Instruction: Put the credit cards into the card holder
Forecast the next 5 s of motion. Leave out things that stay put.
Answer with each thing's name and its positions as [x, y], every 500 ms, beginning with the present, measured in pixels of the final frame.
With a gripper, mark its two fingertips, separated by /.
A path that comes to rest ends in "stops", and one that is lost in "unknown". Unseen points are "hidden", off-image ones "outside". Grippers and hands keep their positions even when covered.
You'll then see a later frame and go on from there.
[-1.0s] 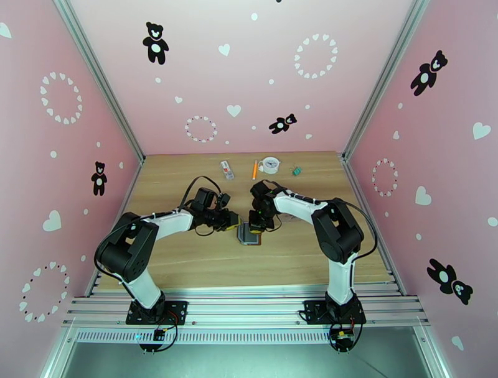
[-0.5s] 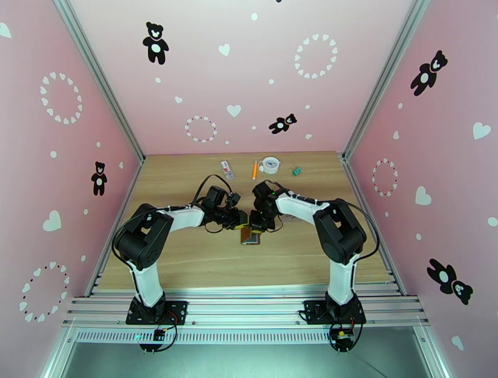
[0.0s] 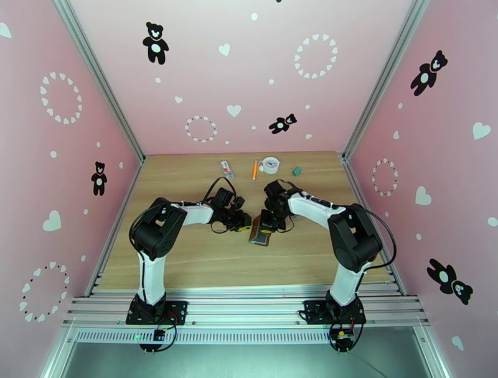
brown leather card holder: [261, 233] [257, 231] [237, 233] stops
left gripper: [251, 228]/[251, 222] [248, 230]/[249, 224] [233, 226]/[231, 220] [238, 226]/[237, 221] [241, 230]/[240, 225] stops
right gripper: [264, 233]/[264, 229] [256, 229]/[256, 225] [241, 233]/[241, 229] [247, 234]/[247, 229] [251, 232]/[251, 227] [249, 233]/[249, 229] stops

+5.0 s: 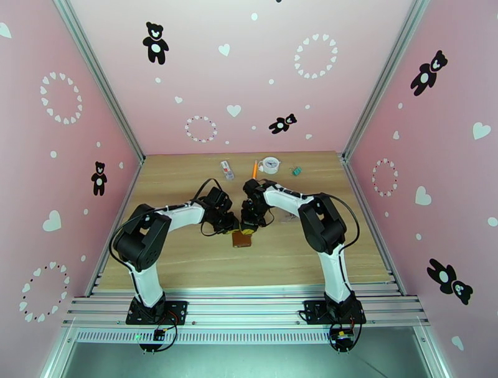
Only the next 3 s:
left gripper: [239, 229]/[238, 226] [228, 213]/[220, 207] [197, 205]/[168, 205] [176, 215]/[143, 223] [177, 206]/[145, 215] [181, 202]/[149, 210] [183, 201]/[151, 208]
right gripper: [247, 234]/[247, 229] [242, 205]/[250, 197] [277, 196]/[308, 192] [312, 218]/[345, 220] [305, 207]/[336, 208] stops

